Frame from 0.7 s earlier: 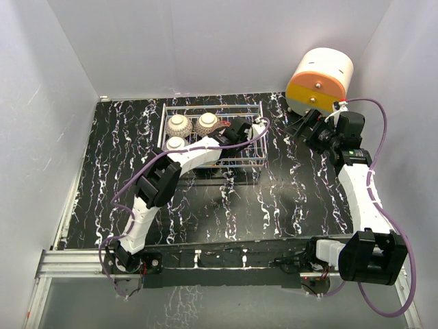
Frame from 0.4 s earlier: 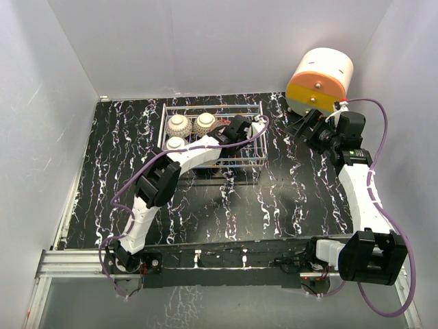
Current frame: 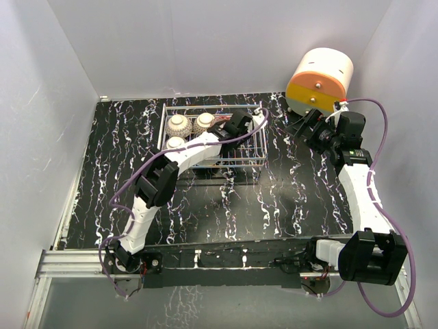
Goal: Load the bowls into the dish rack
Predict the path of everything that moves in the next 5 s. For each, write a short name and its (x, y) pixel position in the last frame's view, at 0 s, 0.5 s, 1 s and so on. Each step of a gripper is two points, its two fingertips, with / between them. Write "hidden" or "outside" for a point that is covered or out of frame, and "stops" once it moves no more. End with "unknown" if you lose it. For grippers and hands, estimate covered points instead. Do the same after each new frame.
white bowl with blue-grey pattern and red interior: (220, 127) (215, 123) (218, 114) (231, 122) (243, 128) (248, 133) (246, 134) (243, 134) (240, 134) (240, 134) (236, 135)
robot's left gripper: (234, 134)/(235, 135) (238, 113)/(239, 114) (221, 104)/(222, 104) (234, 109)/(234, 109) (244, 116)/(244, 116) (252, 124)/(252, 123) (249, 125)/(250, 125) (242, 126)/(243, 125) (234, 132)/(237, 128) (232, 135)/(238, 129) (227, 133)/(235, 127)

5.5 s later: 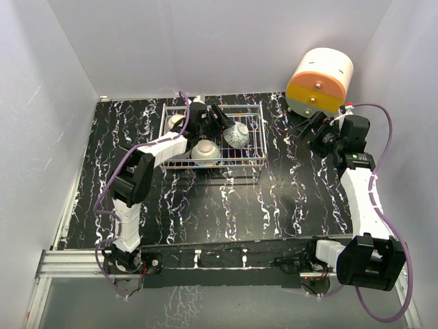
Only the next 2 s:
robot's left gripper: (224, 128)/(233, 121) (220, 128)/(230, 123) (216, 121)/(234, 116) (200, 98)/(224, 99) (154, 114)/(182, 116)
robot's right gripper: (289, 131)/(303, 142) (289, 131)/(303, 142) (288, 132)/(303, 143) (277, 126)/(293, 135) (238, 132)/(257, 135)

